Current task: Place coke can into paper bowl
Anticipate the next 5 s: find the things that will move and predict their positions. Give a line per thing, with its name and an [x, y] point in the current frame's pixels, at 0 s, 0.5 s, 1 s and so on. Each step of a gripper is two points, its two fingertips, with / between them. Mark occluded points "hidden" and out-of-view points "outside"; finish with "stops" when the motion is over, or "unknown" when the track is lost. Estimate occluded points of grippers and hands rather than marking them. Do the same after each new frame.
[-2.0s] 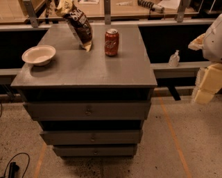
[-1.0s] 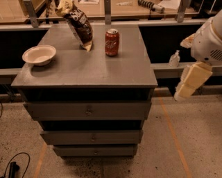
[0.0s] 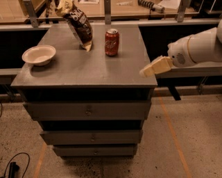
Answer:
red coke can: [112, 42] [112, 42] [112, 42] [112, 42] [112, 42] [112, 42] [112, 41] [111, 39] [105, 35] [98, 32] [92, 30]
robot gripper: [142, 74]/[169, 46] [135, 70]/[163, 43] [128, 65]/[156, 39] [116, 56]/[144, 34] [110, 49]/[138, 32] [106, 44]/[130, 31] [104, 39]/[113, 30] [103, 35]/[110, 28] [97, 32]/[105, 24] [91, 29]/[99, 20] [85, 26]/[93, 19]

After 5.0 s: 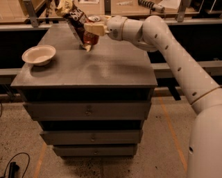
red coke can: [92, 30] [68, 21] [45, 20] [37, 27] [36, 33] [32, 34] [32, 35] [33, 41] [33, 44] [38, 47] [40, 48]
robot gripper: [85, 26]/[93, 19] [61, 17]/[70, 8] [36, 16]/[45, 6] [27, 23]/[36, 13] [26, 28]/[34, 19] [20, 29]/[29, 20] [19, 31]/[29, 22] [21, 37]/[30, 28] [21, 41]/[31, 32] [26, 45]/[35, 35] [32, 46]/[49, 32]

